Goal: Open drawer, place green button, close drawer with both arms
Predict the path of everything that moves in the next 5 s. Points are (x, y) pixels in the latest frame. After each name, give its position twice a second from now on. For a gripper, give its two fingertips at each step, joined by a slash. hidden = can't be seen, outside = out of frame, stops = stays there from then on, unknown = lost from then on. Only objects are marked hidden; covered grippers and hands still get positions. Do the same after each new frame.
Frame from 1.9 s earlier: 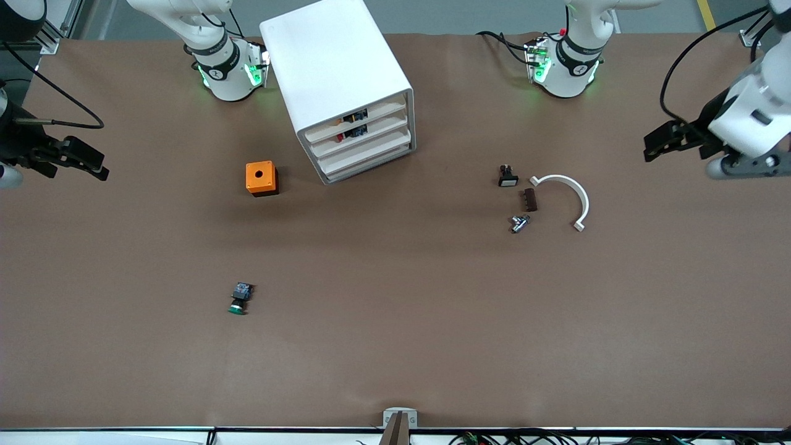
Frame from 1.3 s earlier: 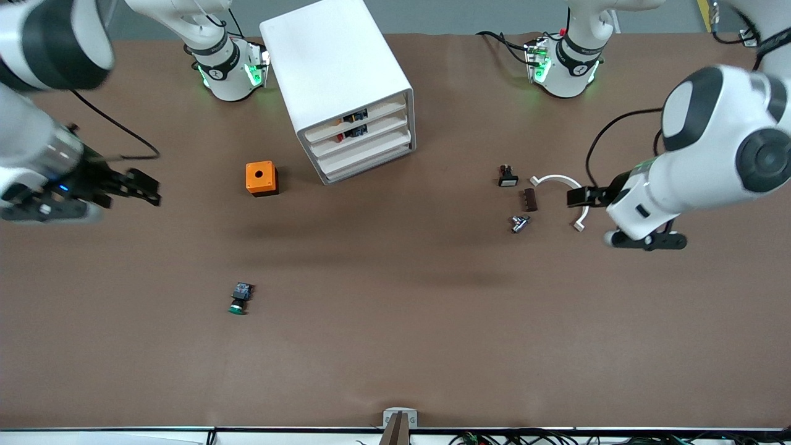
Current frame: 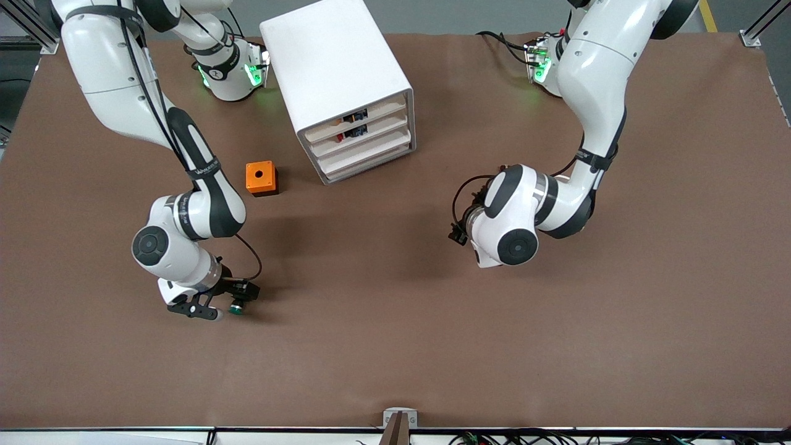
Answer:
green push button: (241, 298) (239, 300) (236, 303) (234, 298) (241, 281) (257, 257) (311, 222) (357, 197) (363, 197) (368, 197) (373, 198)
white drawer: (355, 125) (355, 125) (355, 125) (355, 125) (355, 126) (360, 137) (373, 167) stops
robot's left gripper: (454, 224)/(473, 197) (428, 208)/(436, 177) (404, 187)/(400, 160) (389, 168)/(384, 151) (378, 149)/(374, 137) (382, 157)/(382, 155) (396, 187)/(396, 184) (395, 210)/(393, 187) (422, 238)/(420, 205) (452, 247)/(460, 212) (450, 238)/(471, 209)
robot's right gripper: (223, 290)/(253, 296) (236, 292)/(249, 295) (232, 296)/(245, 299) (230, 289)/(243, 294) (239, 269)/(252, 276) (260, 242)/(272, 252) (315, 207)/(325, 220) (359, 184)/(367, 197) (373, 183)/(380, 195) (374, 185)/(382, 199) (365, 184)/(380, 213)

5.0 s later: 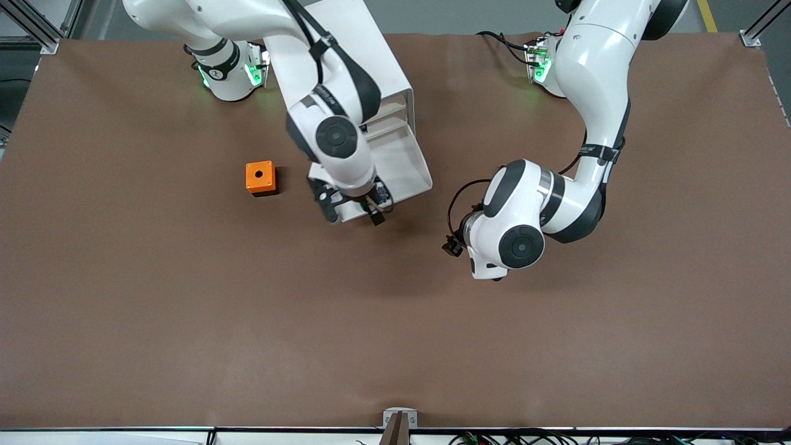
green push button: (373, 198) (373, 198) (370, 189) (365, 180) hidden hidden (353, 150) stops
white drawer: (374, 171) (374, 171) (371, 162) (367, 151) (357, 129) stops
robot's left gripper: (449, 237)/(472, 209) (424, 240)/(454, 224) (389, 223)/(419, 212) (371, 196)/(401, 188) (357, 171)/(386, 163) (354, 165)/(383, 156) (396, 224)/(425, 209) (480, 259)/(512, 238) (540, 244)/(579, 224) (606, 199)/(654, 185) (649, 156)/(701, 149)
robot's right gripper: (361, 186)/(377, 215) (265, 226)/(292, 250) (187, 231)/(221, 246) (117, 219)/(153, 232) (83, 189)/(123, 198) (64, 187)/(108, 194) (61, 189)/(107, 195) (60, 188)/(106, 194) (57, 187)/(103, 193) stops

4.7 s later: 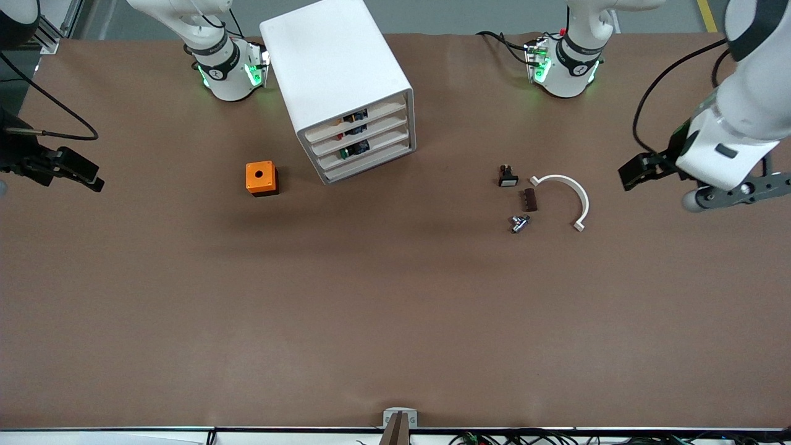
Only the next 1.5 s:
robot's left gripper: (625, 186)/(676, 176) (650, 139)/(702, 132) (652, 130)/(705, 125) (658, 130)/(711, 125)

